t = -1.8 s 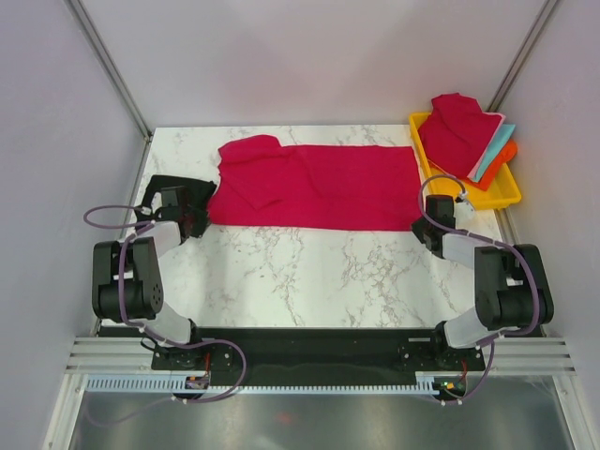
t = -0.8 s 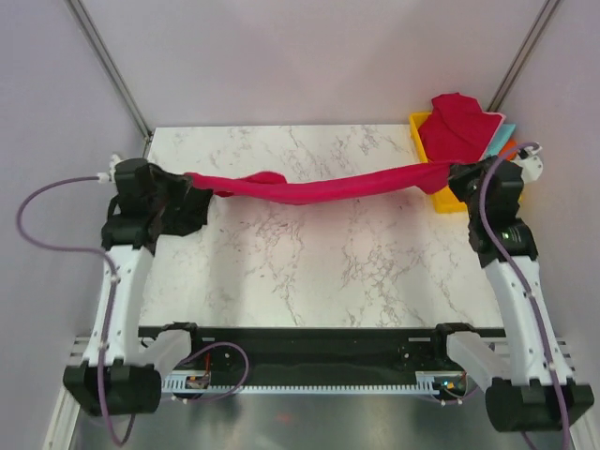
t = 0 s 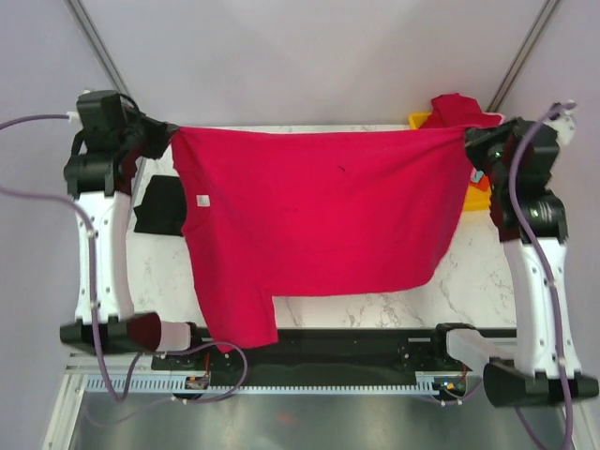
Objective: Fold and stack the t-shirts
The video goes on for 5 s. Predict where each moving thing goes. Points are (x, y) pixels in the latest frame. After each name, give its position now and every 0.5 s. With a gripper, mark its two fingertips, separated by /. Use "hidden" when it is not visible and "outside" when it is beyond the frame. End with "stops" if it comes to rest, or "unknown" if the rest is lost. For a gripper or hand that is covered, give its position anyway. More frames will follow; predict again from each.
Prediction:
red t-shirt: (314, 220) (323, 108) (319, 162) (318, 195) (316, 213) (315, 218) stops
robot's left gripper: (175, 126)/(175, 126) (179, 65)/(179, 65) (215, 170)/(215, 170) (216, 223)/(216, 223) (199, 242)/(204, 234) (194, 235)/(212, 213) (213, 185)/(230, 165) (218, 144)/(235, 127) (236, 149)/(250, 136) (242, 150)/(254, 141) (234, 151)/(252, 142)
robot's right gripper: (470, 130)/(470, 130) (464, 94)/(464, 94) (422, 179)/(422, 179) (420, 231)/(420, 231) (429, 243)/(434, 249) (429, 228)/(437, 235) (394, 189)/(404, 195) (370, 177)/(381, 181) (368, 182)/(379, 186) stops

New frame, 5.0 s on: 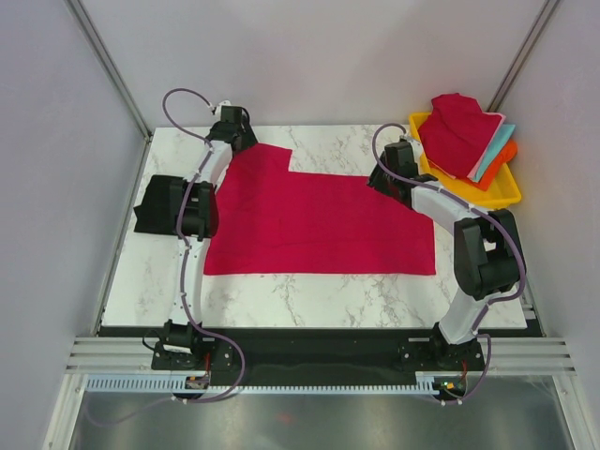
robot's left gripper: (234, 151)/(252, 142) (236, 145)/(254, 140) (233, 148)/(252, 146) (237, 148)/(257, 147) (226, 154)/(244, 147) (238, 154)/(246, 150) (251, 151)/(251, 151) (241, 153)/(241, 153) (226, 152)/(226, 152) (222, 152)/(222, 152) (222, 149)/(222, 149)
robot's right gripper: (370, 181)/(381, 186) (371, 183)/(381, 188) (372, 183)/(382, 189) (372, 184)/(382, 191) (372, 185)/(382, 191) (373, 185)/(382, 191) (388, 180)/(400, 187) (397, 176)/(412, 183) (402, 176)/(417, 182) (404, 171)/(418, 178) (407, 168)/(408, 168)

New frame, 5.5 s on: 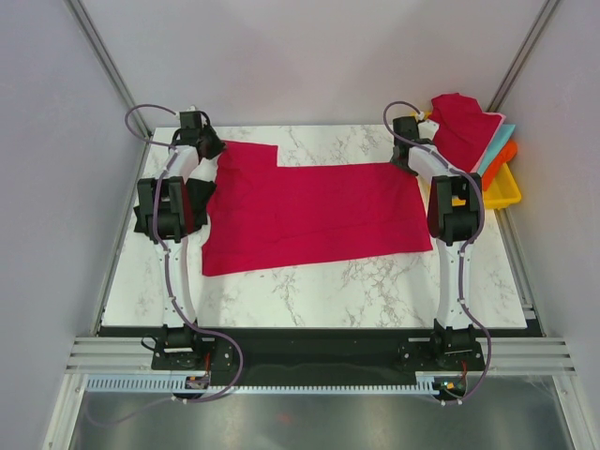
red t-shirt: (312, 210) (312, 210) (312, 210) (312, 210) (312, 210) (313, 210) (313, 211) (314, 216) (314, 220) (314, 223) (315, 225)
robot's left gripper: (226, 148)/(226, 148) (226, 145)/(226, 145) (226, 145)/(226, 145) (226, 144)/(226, 144) (226, 141)/(226, 141) (227, 128)/(227, 128) (228, 134)/(228, 134) (227, 152)/(227, 152) (222, 159)/(222, 159) (217, 167)/(217, 167) (216, 176)/(216, 176)
robot's right gripper: (403, 165)/(415, 170) (403, 162)/(416, 168) (402, 156)/(414, 161) (407, 161)/(407, 161) (409, 162)/(409, 162) (413, 164)/(413, 164) (418, 172)/(418, 172) (421, 183)/(421, 183) (425, 185)/(425, 185) (428, 187)/(428, 187) (428, 192)/(428, 192)

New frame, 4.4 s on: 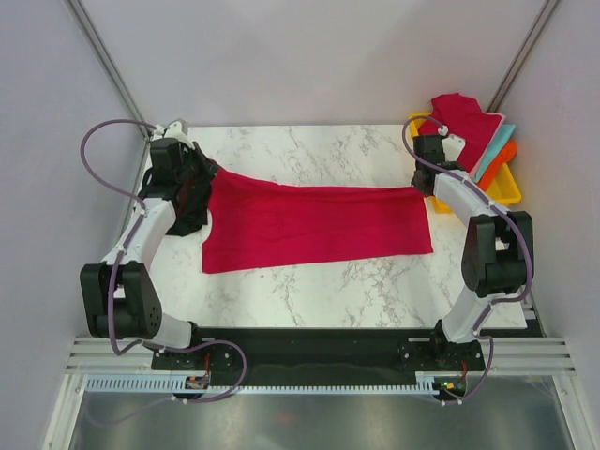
robot's left gripper: (217, 166)/(217, 166) (216, 175)/(216, 175) (217, 188)/(217, 188) (215, 200)/(215, 200) (202, 224)/(216, 215) (218, 233)/(231, 222) (221, 226)/(232, 215) (221, 215)/(232, 204) (225, 216)/(235, 205) (223, 218)/(231, 208) (226, 213)/(233, 203)
robot's right gripper: (428, 187)/(428, 187) (428, 191)/(428, 191) (429, 198)/(429, 198) (428, 213)/(428, 213) (429, 216)/(440, 225) (385, 208)/(396, 213) (342, 208)/(351, 210) (366, 205)/(372, 207) (351, 198)/(362, 200) (278, 209)/(287, 208) (244, 221)/(253, 219)

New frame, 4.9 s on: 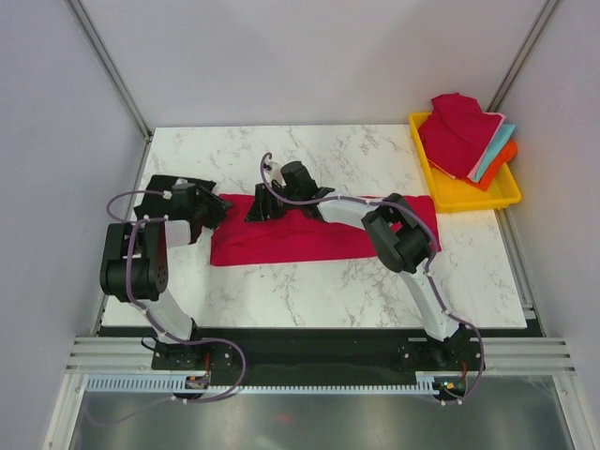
robot's left gripper: (226, 214)/(233, 204) (225, 215)/(230, 205) (224, 217)/(229, 207) (224, 217)/(229, 208) (224, 218)/(229, 209) (224, 219)/(229, 210) (219, 222)/(223, 214) stops
robot's right gripper: (246, 220)/(255, 218) (242, 224)/(251, 223) (240, 224)/(251, 221) (241, 221)/(253, 218) (241, 220)/(251, 217) (240, 234)/(244, 233) (242, 235)/(245, 234) (253, 246)/(255, 246) (269, 263)/(269, 263) (267, 267)/(276, 262) (246, 230)/(258, 225)

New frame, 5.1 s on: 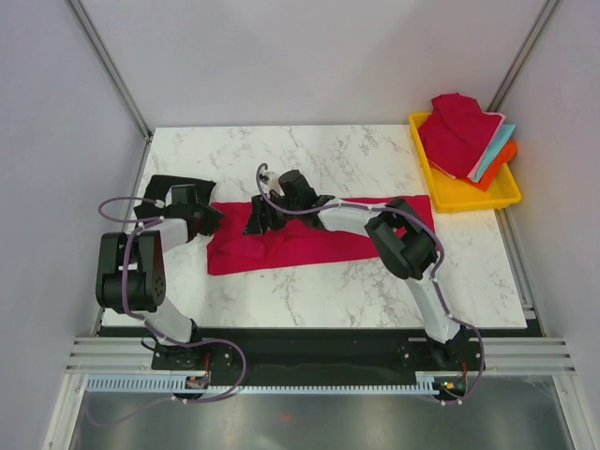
robot's left gripper: (219, 223)/(223, 215) (219, 223)/(223, 216) (219, 223)/(223, 216) (217, 221)/(221, 213) (228, 217)/(233, 209) (236, 223)/(241, 216) (233, 224)/(239, 217) (232, 224)/(238, 217) stops
robot's right gripper: (244, 234)/(256, 230) (237, 263)/(247, 259) (242, 296)/(250, 290) (238, 244)/(250, 237) (253, 250)/(263, 243) (267, 255)/(270, 253) (289, 273)/(297, 267) (259, 257)/(269, 252) (235, 266)/(245, 263) (222, 282)/(230, 278) (238, 277)/(245, 272)

